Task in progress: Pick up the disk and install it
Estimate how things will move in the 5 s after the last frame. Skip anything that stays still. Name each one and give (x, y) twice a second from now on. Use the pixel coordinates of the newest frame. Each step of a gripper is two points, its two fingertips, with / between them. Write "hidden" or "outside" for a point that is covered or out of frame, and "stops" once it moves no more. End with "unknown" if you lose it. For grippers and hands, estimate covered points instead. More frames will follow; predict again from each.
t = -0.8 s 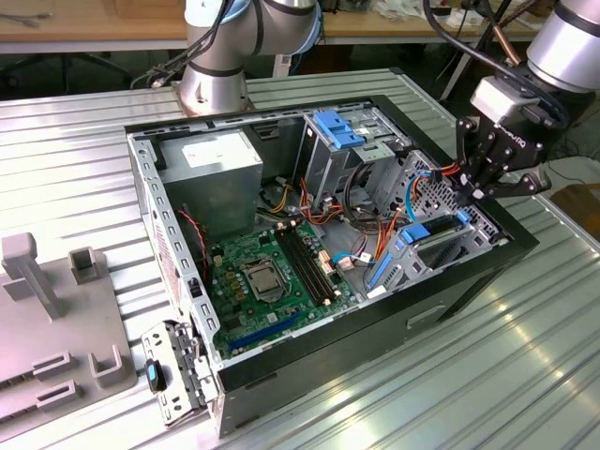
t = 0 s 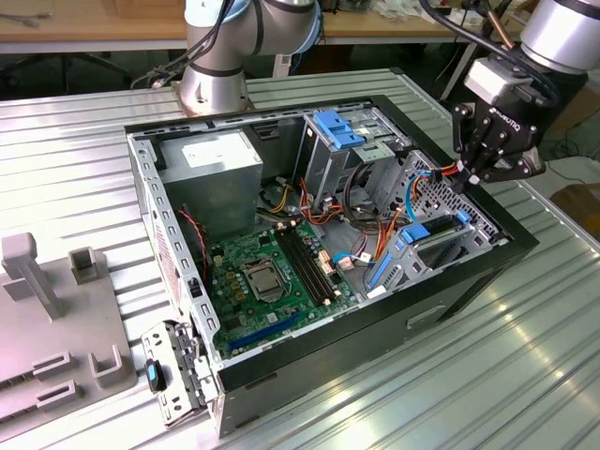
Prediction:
gripper: (463, 186)/(463, 186) (463, 177)/(463, 177) (463, 168)/(464, 168) (463, 158)/(463, 158) (460, 152)/(461, 152) stops

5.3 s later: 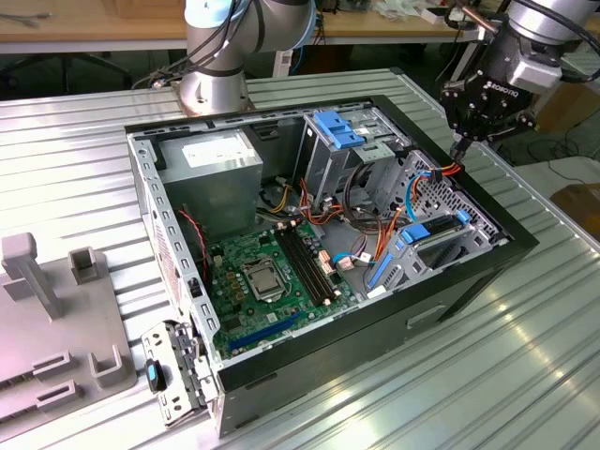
gripper: (458, 152)/(459, 152) (458, 152)/(458, 152) (455, 151)/(461, 152) (451, 151)/(464, 153) (450, 153)/(468, 155) (459, 160)/(478, 161) (455, 158)/(473, 158) (454, 158)/(472, 158) (453, 159)/(471, 158) (452, 161)/(469, 159) (454, 162)/(467, 161)

